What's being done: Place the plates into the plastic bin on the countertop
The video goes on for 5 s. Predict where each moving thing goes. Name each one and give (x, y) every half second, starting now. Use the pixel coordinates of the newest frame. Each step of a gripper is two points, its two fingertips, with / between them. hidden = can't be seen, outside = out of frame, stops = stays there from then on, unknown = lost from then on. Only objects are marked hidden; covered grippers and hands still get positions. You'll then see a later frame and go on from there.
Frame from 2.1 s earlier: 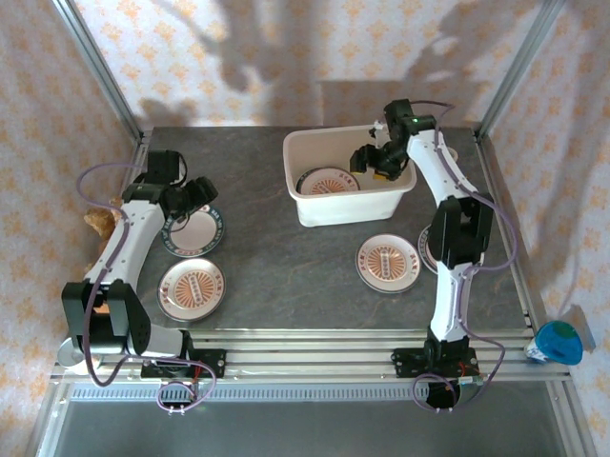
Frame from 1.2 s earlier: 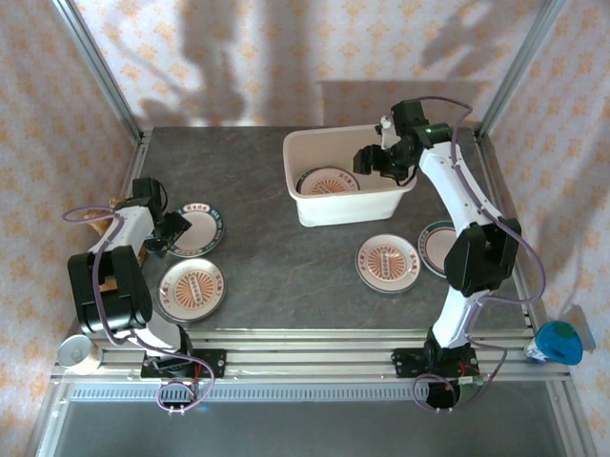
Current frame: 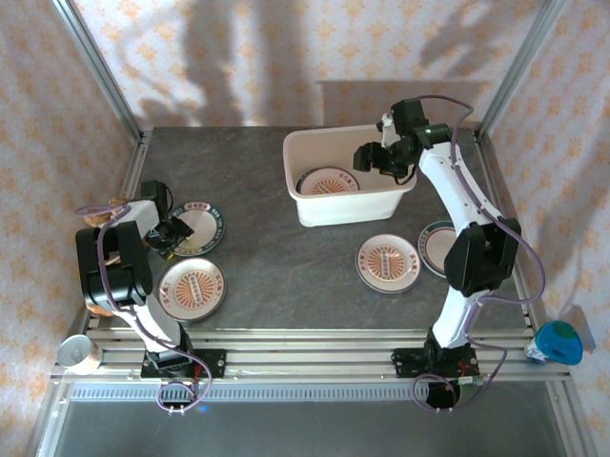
white plate with green lettered rim: (193, 228) (200, 224) (202, 223) (203, 222) (202, 222) (203, 220) (204, 211) (204, 199) (213, 169) (247, 137) (291, 128)
robot's left gripper: (171, 253)/(185, 239) (177, 245)/(186, 238) (176, 246)/(188, 235) (179, 243)/(190, 232) (180, 243)/(189, 233) (183, 240)/(186, 236) (180, 230)/(181, 229) (180, 217)/(180, 216) (186, 185)/(186, 185) (214, 142)/(215, 142) (266, 136)/(266, 136)
robot's right gripper: (357, 167)/(379, 171) (358, 168)/(379, 172) (359, 168)/(381, 172) (361, 172)/(383, 176) (361, 173)/(383, 177) (361, 175)/(382, 179) (362, 173)/(383, 177) (362, 170)/(383, 175) (358, 167)/(378, 173) (348, 151)/(365, 157) (341, 138)/(354, 144)

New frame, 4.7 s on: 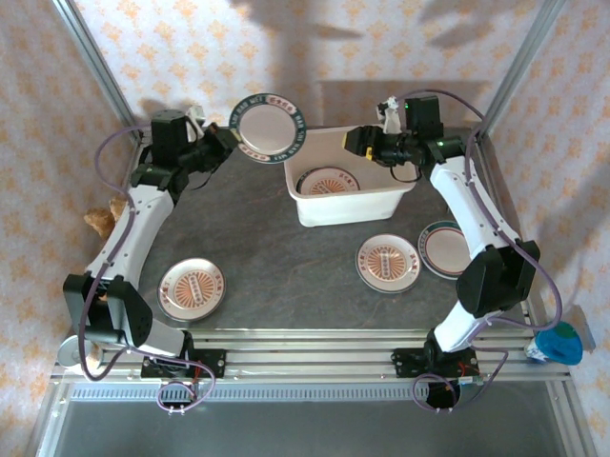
white plate with green lettered rim: (267, 128) (307, 129) (310, 127) (313, 127) (313, 128) (334, 139) (336, 156) (332, 173) (329, 185) stops
robot's left gripper: (237, 138)/(237, 138) (275, 136)/(275, 136) (280, 133)/(281, 133) (282, 134)/(282, 134) (279, 139)/(285, 134) (268, 144)/(281, 135) (241, 147)/(256, 138) (243, 154)/(258, 145) (241, 156)/(256, 147) (234, 163)/(250, 154) (208, 196)/(226, 187)
robot's right gripper: (344, 144)/(358, 150) (341, 138)/(352, 144) (342, 138)/(348, 143) (343, 137)/(344, 137) (344, 137)/(344, 137) (365, 143)/(365, 143) (365, 165)/(365, 165) (356, 177)/(356, 177) (353, 180)/(353, 180) (350, 182)/(359, 187) (354, 169)/(371, 176)

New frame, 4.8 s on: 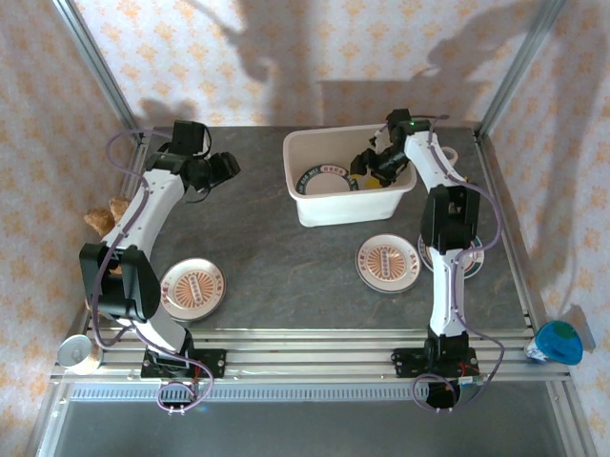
robot's left gripper: (218, 179)/(234, 170) (201, 227)/(218, 217) (201, 260)/(216, 249) (202, 269)/(217, 258) (203, 271)/(216, 261) (205, 270)/(215, 263) (203, 271)/(217, 261) (203, 269)/(218, 261) (204, 266)/(215, 262) (206, 266)/(213, 263) (209, 266)/(211, 266)
robot's right gripper: (351, 178)/(366, 185) (356, 168)/(375, 174) (358, 184)/(379, 190) (359, 188)/(379, 195) (359, 188)/(379, 195) (358, 188)/(378, 195) (358, 188)/(378, 195) (358, 188)/(377, 195) (357, 188)/(376, 195) (354, 185)/(372, 191) (353, 183)/(373, 190)

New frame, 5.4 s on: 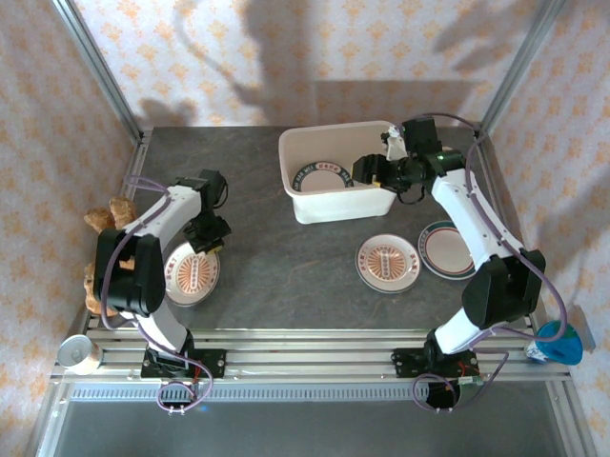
white plate with orange sunburst: (192, 273) (208, 241) (223, 210) (238, 179) (251, 165) (253, 166) (253, 171) (279, 160) (319, 139) (334, 150) (332, 168)
robot's left gripper: (214, 251)/(214, 251) (219, 222)/(219, 222) (224, 183)/(224, 182) (236, 156)/(236, 156) (250, 148)/(250, 147) (251, 147)/(251, 147) (247, 149)/(250, 144) (222, 131)/(241, 111) (209, 138)/(234, 125) (217, 150)/(242, 142) (224, 156)/(247, 149)
robot's right gripper: (354, 176)/(373, 181) (350, 171)/(368, 175) (324, 185)/(340, 181) (277, 211)/(290, 196) (265, 193)/(280, 179) (269, 181)/(276, 177) (275, 177)/(275, 176) (302, 158)/(302, 158) (359, 117)/(360, 117) (361, 156)/(361, 156) (356, 167)/(356, 167)

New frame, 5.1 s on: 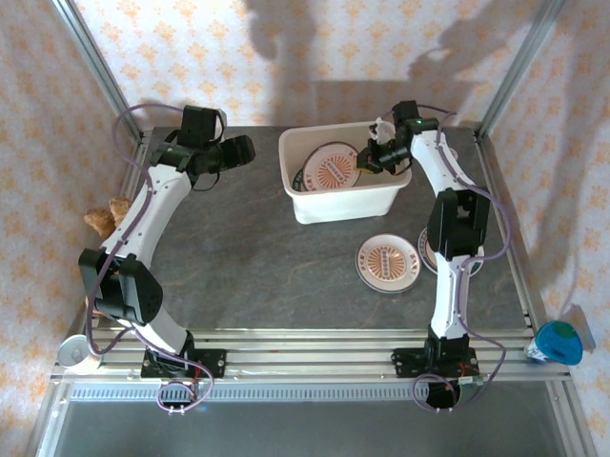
white plate with orange sunburst: (332, 170) (330, 179) stops
robot's left gripper: (225, 157)/(248, 150) (227, 163)/(250, 156) (229, 167)/(252, 160) (231, 172)/(254, 165) (234, 185)/(256, 179) (274, 221)/(293, 221) (333, 253)/(349, 256) (348, 256)/(364, 258) (355, 254)/(370, 256) (360, 256)/(373, 258) (362, 258)/(367, 259)
robot's right gripper: (355, 168)/(355, 168) (352, 178)/(352, 178) (350, 179)/(356, 182) (345, 176)/(362, 182) (349, 162)/(378, 168) (369, 148)/(400, 153) (408, 183)/(422, 187) (412, 196)/(425, 199) stops

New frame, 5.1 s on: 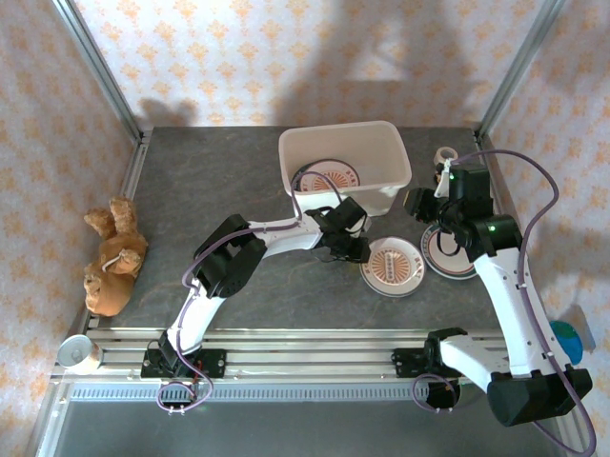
white plate with orange sunburst: (393, 267) (386, 261) (379, 256) (372, 251) (370, 201) (364, 156) (367, 152) (361, 146) (350, 141) (332, 161) (330, 176)
robot's left gripper: (362, 259)/(366, 259) (359, 256)/(359, 256) (349, 250)/(349, 250) (348, 238)/(348, 238) (339, 189)/(339, 189) (330, 153)/(330, 153) (333, 149)/(333, 149) (325, 150)/(326, 150) (301, 148)/(316, 143) (253, 141)/(269, 135) (250, 145)/(267, 140)
robot's right gripper: (411, 199)/(423, 202) (410, 197)/(421, 200) (398, 197)/(409, 200) (385, 198)/(398, 202) (399, 182)/(415, 188) (395, 170)/(408, 177) (392, 160)/(398, 165) (392, 157)/(392, 157) (383, 145)/(383, 145) (360, 160)/(360, 160) (354, 172)/(354, 173)

